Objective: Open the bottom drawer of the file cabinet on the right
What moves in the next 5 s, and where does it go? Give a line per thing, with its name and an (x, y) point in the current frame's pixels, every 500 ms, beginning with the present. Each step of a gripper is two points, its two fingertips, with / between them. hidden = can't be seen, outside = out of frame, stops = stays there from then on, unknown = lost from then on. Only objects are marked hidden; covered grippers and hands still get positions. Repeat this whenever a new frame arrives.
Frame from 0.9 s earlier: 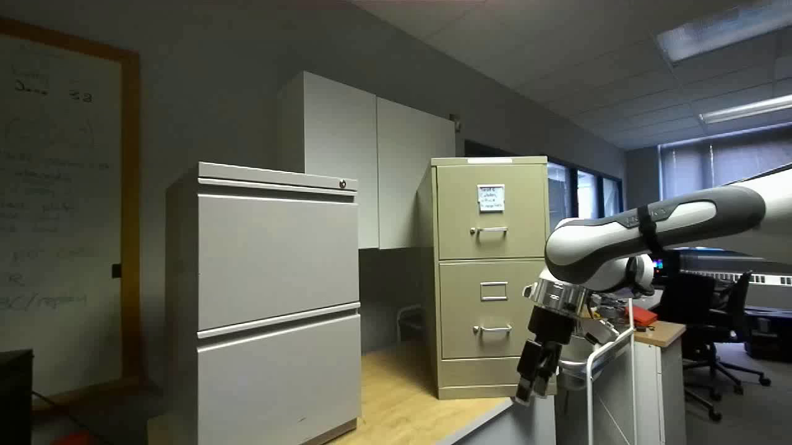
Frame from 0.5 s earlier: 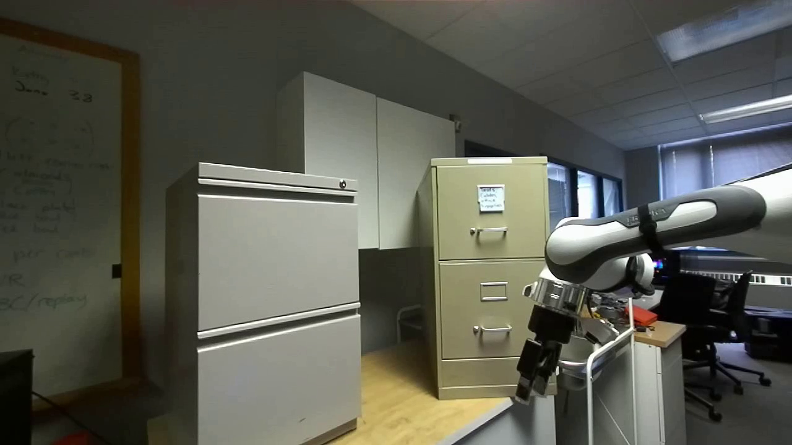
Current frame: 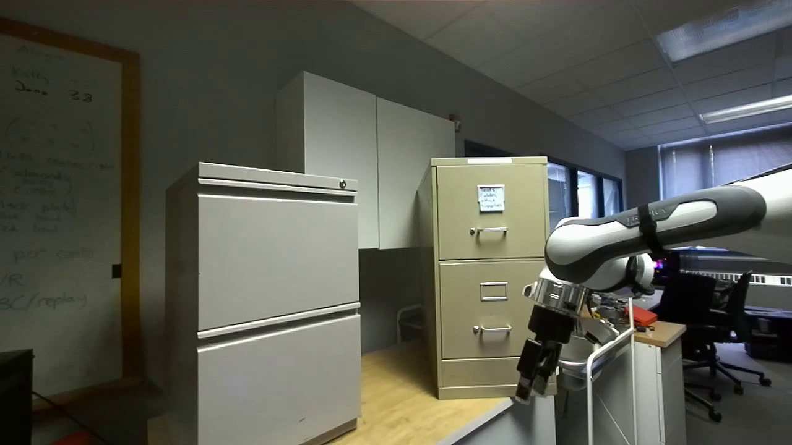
gripper: (538, 391)/(523, 397) (543, 384)/(527, 387) (511, 330)/(492, 321) (471, 290)/(452, 274) (481, 295)/(460, 279) (506, 318)/(483, 303) (513, 330)/(489, 316) (517, 336)/(492, 324) (523, 344)/(497, 332) (510, 338)/(498, 335) (510, 337)/(501, 335)

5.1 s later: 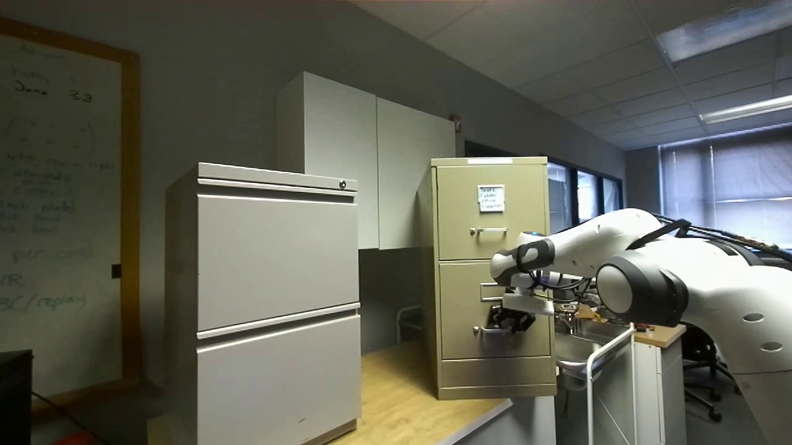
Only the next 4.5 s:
beige metal file drawer: (494, 310) (494, 310) (496, 311) (502, 317) (509, 324) (513, 327) (516, 330) (519, 332) (524, 335) (526, 337)
gripper: (510, 337)/(503, 336) (510, 338)/(505, 335) (511, 339)/(506, 336) (520, 346)/(515, 343) (531, 356)/(526, 352) (537, 361)/(531, 357) (539, 362)/(533, 359) (545, 368)/(539, 364) (553, 373)/(545, 367) (573, 376)/(549, 360)

